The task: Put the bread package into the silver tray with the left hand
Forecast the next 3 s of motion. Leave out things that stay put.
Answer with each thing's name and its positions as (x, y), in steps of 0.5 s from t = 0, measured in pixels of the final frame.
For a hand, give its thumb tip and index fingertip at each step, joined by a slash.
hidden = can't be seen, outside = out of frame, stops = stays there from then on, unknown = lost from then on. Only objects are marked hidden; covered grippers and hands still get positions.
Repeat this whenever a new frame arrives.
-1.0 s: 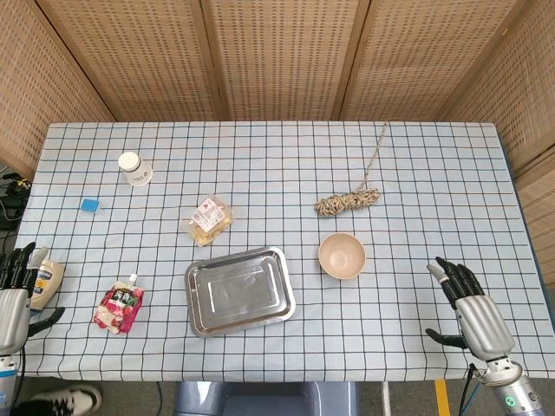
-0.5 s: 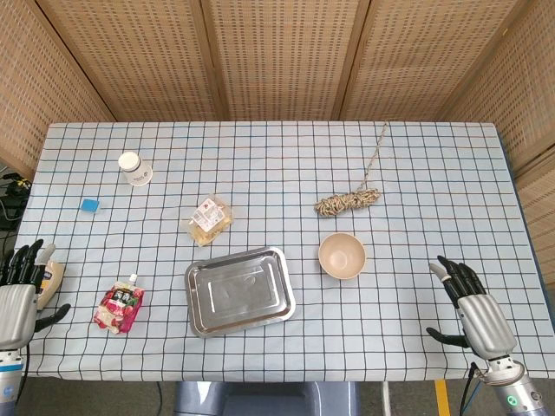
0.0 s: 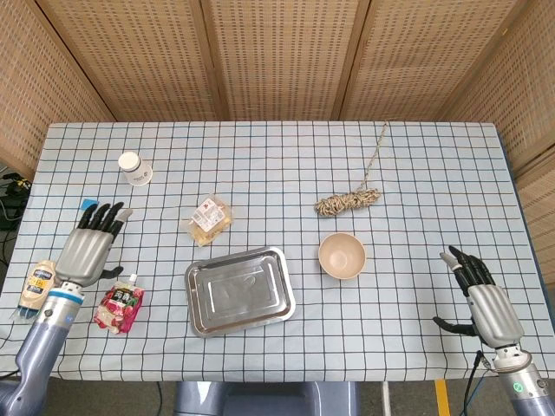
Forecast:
bread package: (209, 220) (209, 220) (209, 221) (218, 231) (238, 254) (244, 295) (241, 292)
left robot hand: (121, 268)/(131, 210) (165, 239)/(186, 188) (190, 239)/(214, 196) (204, 248)/(228, 212) (219, 267)/(249, 232) (225, 302)/(263, 267) (199, 287)/(233, 240)
right robot hand: (434, 318)/(441, 254) (441, 311)/(450, 248) (450, 303)/(464, 240) (452, 301)/(467, 238) (449, 302)/(465, 239) (450, 302)/(467, 238) (447, 305)/(461, 242)

